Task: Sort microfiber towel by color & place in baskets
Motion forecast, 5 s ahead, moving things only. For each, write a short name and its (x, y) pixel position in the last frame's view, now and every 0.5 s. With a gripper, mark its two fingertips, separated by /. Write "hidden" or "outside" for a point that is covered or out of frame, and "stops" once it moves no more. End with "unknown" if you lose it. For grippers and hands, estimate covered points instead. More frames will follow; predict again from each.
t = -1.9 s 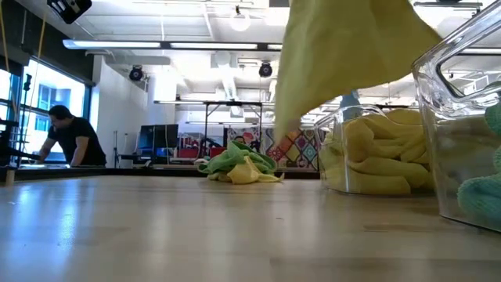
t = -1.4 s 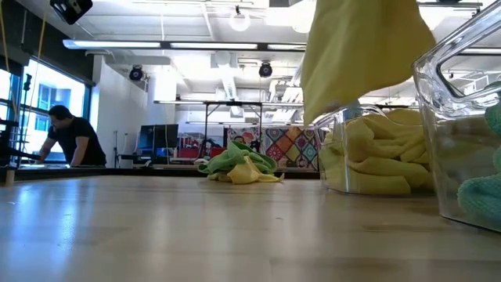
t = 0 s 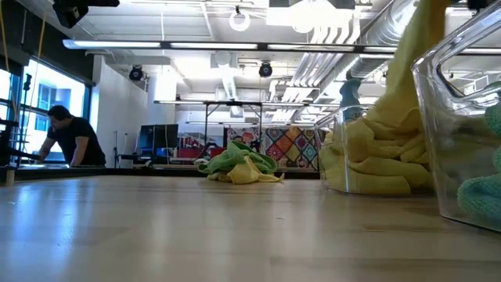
yellow microfiber towel: (411, 86) (406, 105) (406, 128) (407, 129) (405, 125) stops
green microfiber towel: (236, 159) (236, 159) (236, 159) (236, 159) (236, 159) (236, 159) (236, 159) (236, 159) (237, 159) (237, 160) (241, 144)
robot's left gripper: (118, 0)/outside outside (115, 3)/outside (117, 10)/outside (114, 8)/outside (114, 8)/outside (121, 11)/outside (130, 21)/(131, 10) (137, 30)/(136, 22) (144, 32)/(142, 25) (147, 40)/(144, 34)
robot's right gripper: outside (421, 75)/(421, 75) (419, 156)/(419, 156) (415, 173)/(420, 173) (414, 115)/(424, 116) (404, 75)/(413, 77) (305, 54)/(313, 62) (242, 48)/(255, 60) (228, 127)/(248, 129) (230, 157)/(248, 158) (241, 138)/(242, 138)

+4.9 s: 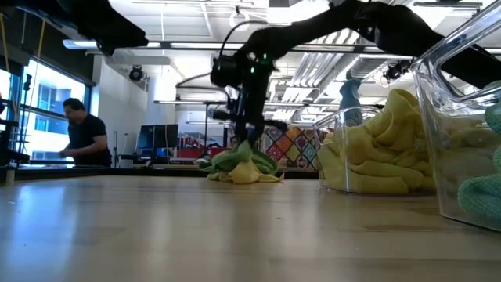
green microfiber towel: (239, 160) (252, 82) (309, 18) (395, 2) hidden hidden hidden hidden hidden hidden hidden
robot's right gripper: (240, 152)/(242, 152) (260, 54)/(261, 55) outside outside outside outside outside outside outside outside outside

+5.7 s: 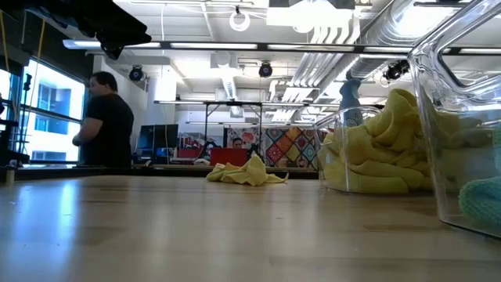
clear basket of green towels: (463, 122) (460, 122) (455, 123) (455, 123) (456, 123) (454, 123) stops
robot's left gripper: (151, 38)/(147, 30) (151, 38)/(147, 30) (151, 39)/(147, 31) (151, 40)/(148, 32) (151, 40)/(148, 32) (151, 40)/(148, 32) (151, 40)/(148, 32) (151, 40)/(148, 32) (154, 46)/(152, 40) (165, 60)/(162, 56) (161, 49)/(161, 45)
robot's right gripper: outside outside outside outside outside outside outside outside outside (384, 47)/(404, 53) (330, 70)/(332, 70)

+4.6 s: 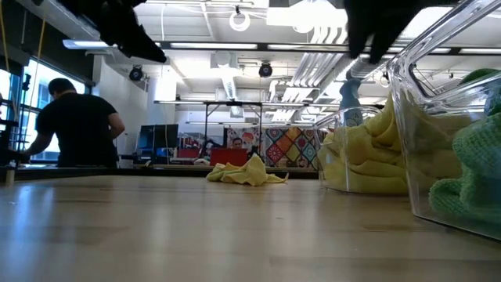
yellow microfiber towel: hidden hidden hidden hidden hidden hidden hidden (74, 110) (187, 88) (345, 62) (378, 77)
robot's left gripper: (165, 59)/(163, 56) (161, 46)/(161, 43) (174, 44)/(176, 40) (87, 37)/(93, 34) outside outside outside outside outside outside (401, 51)/(401, 51)
robot's right gripper: (358, 57)/(375, 61) (334, 64)/(334, 64) (375, 73)/(375, 73) (397, 86)/(397, 86) (399, 86)/(399, 86) (399, 86)/(399, 86) (396, 84)/(396, 84) (396, 85)/(396, 85) (407, 75)/(407, 75) (417, 43)/(417, 43) (410, 23)/(410, 23)

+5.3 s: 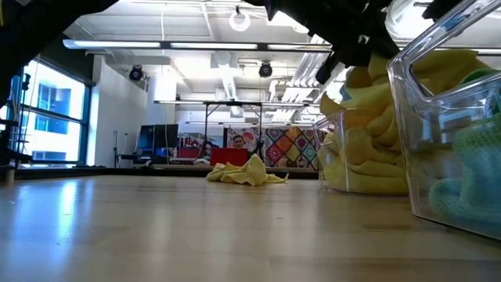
yellow microfiber towel: (402, 127) (401, 130) (400, 133) (398, 137) (395, 142) (395, 141) (395, 141) (395, 141) (395, 141) (395, 141) (399, 139)
yellow microfiber towel: (398, 86) (392, 97) (387, 108) (382, 118) (379, 129) (380, 127) (380, 125) stops
robot's left gripper: (400, 65)/(403, 62) (381, 56)/(395, 40) (324, 12)/outside (252, 22)/(257, 8) (202, 15)/(204, 1) (180, 42)/(178, 32) (145, 58)/(145, 58) (124, 64)/(124, 64) stops
robot's right gripper: (423, 17)/(423, 17) (418, 38)/(417, 38) (385, 79)/(385, 79) (383, 149)/(383, 149) (379, 163)/(379, 163) (371, 123)/(371, 123) (372, 121)/(372, 121) (371, 121)/(371, 121) (377, 87)/(377, 87) (389, 111)/(389, 111) (401, 169)/(401, 169)

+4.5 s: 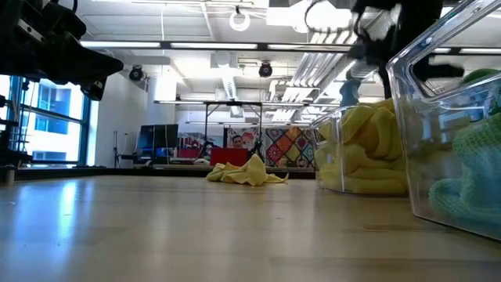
yellow microfiber towel: (380, 125) (384, 124) (383, 123) (382, 121) (384, 125) (388, 133) stops
clear basket of yellow towels: (387, 151) (391, 151) (391, 151) (390, 151) (392, 150) (397, 150) stops
robot's right gripper: (389, 111)/(389, 111) (401, 169)/(401, 169) (390, 113)/(390, 113) (361, 104)/(361, 104) (370, 139)/(370, 139) (379, 148)/(379, 148) (379, 154)/(379, 154) (357, 130)/(357, 130) (362, 99)/(362, 99) (300, 41)/(300, 41) (253, 63)/(258, 66)

